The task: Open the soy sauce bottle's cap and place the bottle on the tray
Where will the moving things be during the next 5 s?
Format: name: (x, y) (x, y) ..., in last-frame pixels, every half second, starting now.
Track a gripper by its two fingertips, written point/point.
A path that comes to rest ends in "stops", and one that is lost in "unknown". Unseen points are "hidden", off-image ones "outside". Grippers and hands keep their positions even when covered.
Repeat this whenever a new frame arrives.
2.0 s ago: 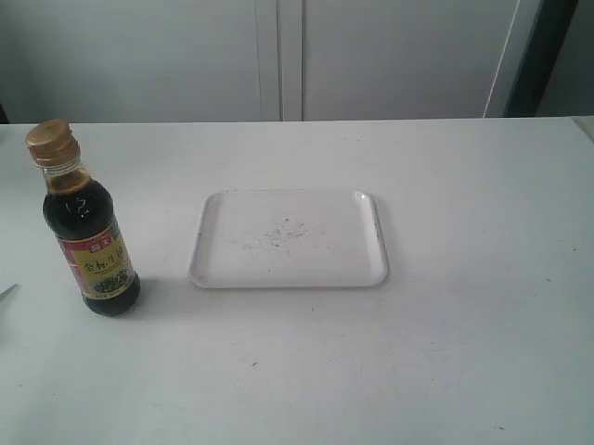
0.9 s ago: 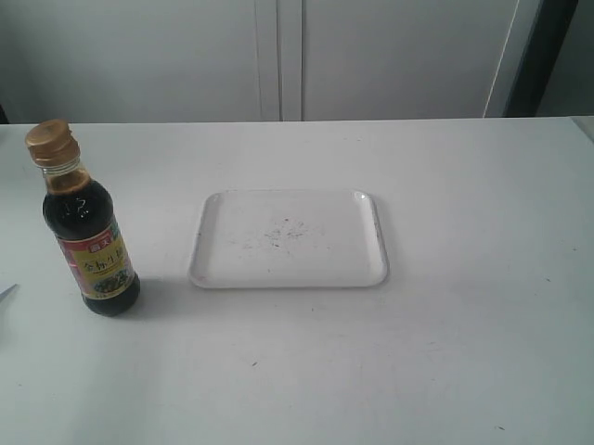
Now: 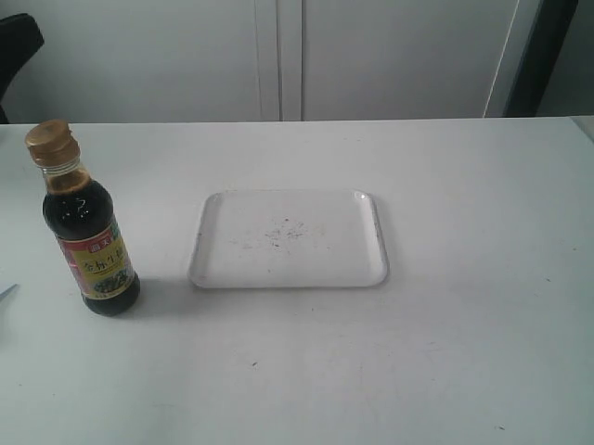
robot's left gripper: outside/(42, 18) (38, 21)/(97, 30) (58, 58)/(119, 72) (44, 101)/(106, 122) (65, 164)/(121, 184) (78, 197)/(131, 216) (89, 209)/(136, 227) (100, 211)/(136, 232) (103, 212)/(139, 237) stops

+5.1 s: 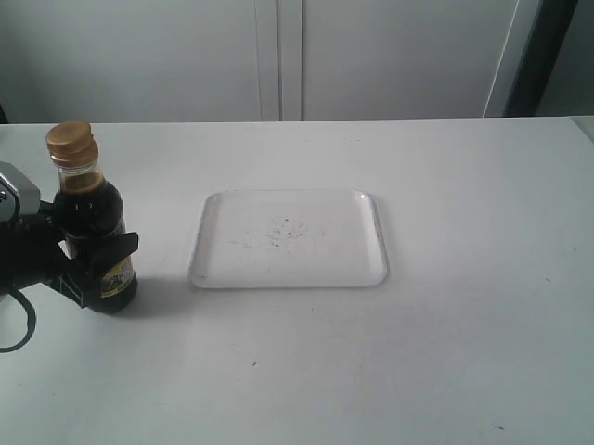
robot's right gripper: outside (515, 34)/(516, 34) (352, 116)/(352, 116) (281, 145)/(281, 145) (216, 142)/(216, 142) (153, 137)/(154, 136) (106, 139)/(106, 139) (86, 129)/(87, 129) (79, 128)/(79, 128) outside (55, 27)/(55, 27)

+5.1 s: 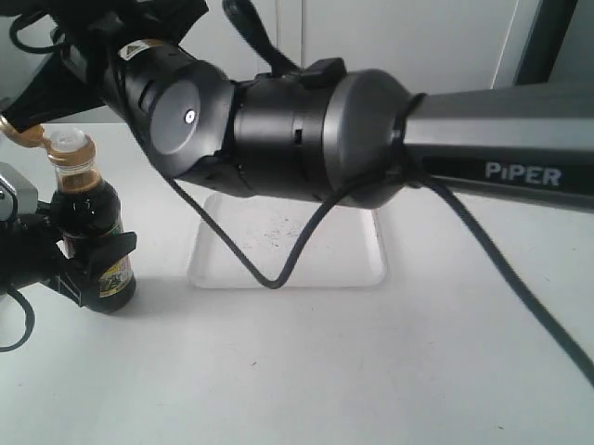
soy sauce bottle with flip cap: (89, 221) (89, 221) (89, 221) (89, 221) (89, 221) (87, 221) (71, 199) (103, 144) (160, 107) (200, 115) (210, 121)
robot's left gripper: (103, 212)/(138, 237) (103, 212)/(138, 237) (103, 212)/(138, 237) (103, 212)/(138, 237) (103, 212)/(138, 237) (102, 212)/(138, 236) (82, 186)/(123, 210) (116, 146)/(158, 163) (185, 99)/(228, 114) (212, 111)/(253, 123) (226, 111)/(266, 122)
robot's right gripper: (69, 20)/(69, 20) (119, 101)/(119, 101) (197, 150)/(197, 150) (387, 139)/(387, 139) (475, 147)/(475, 147) (494, 161)/(494, 161) (493, 150)/(493, 150) (491, 145)/(491, 145) stops

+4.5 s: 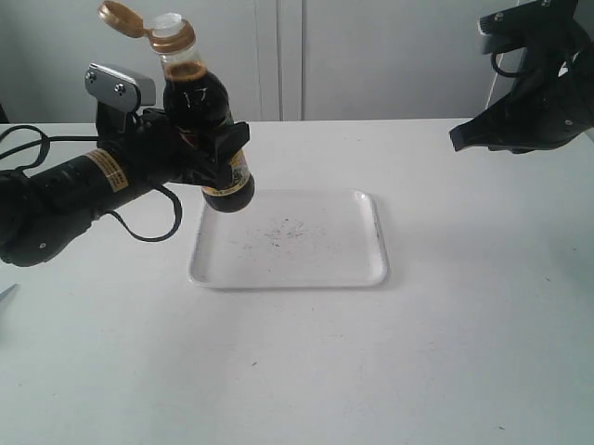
soy sauce bottle with flip cap: (200, 115) (210, 121) (221, 129) (241, 144) (265, 155) (282, 158) (287, 159) (283, 161) stops
robot's left gripper: (212, 111)/(253, 123) (226, 111)/(266, 122) (230, 123)/(269, 135) (268, 141)/(305, 154) (273, 152)/(308, 165) (280, 159)/(316, 175) (277, 158)/(326, 179) (278, 143)/(328, 166) (271, 104)/(326, 126) (257, 65)/(318, 86) (228, 23)/(293, 46)

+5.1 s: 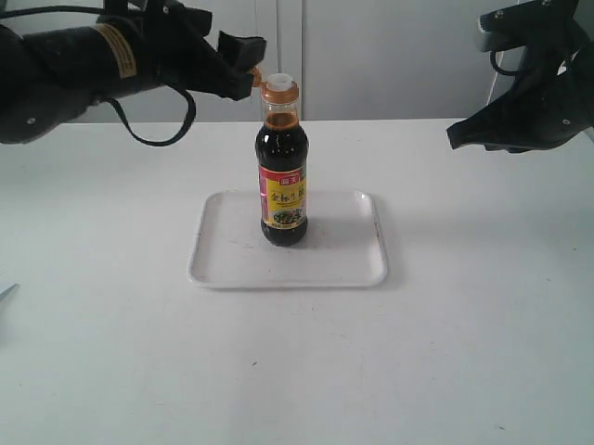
robot's left gripper: (214, 21)/(270, 42) (118, 45)/(122, 47) outside/(1, 124) outside outside outside outside outside outside outside outside
robot's right gripper: (485, 143)/(485, 143) (489, 158)/(489, 158) (535, 192)/(535, 192) (583, 192)/(583, 192) outside outside outside outside stops

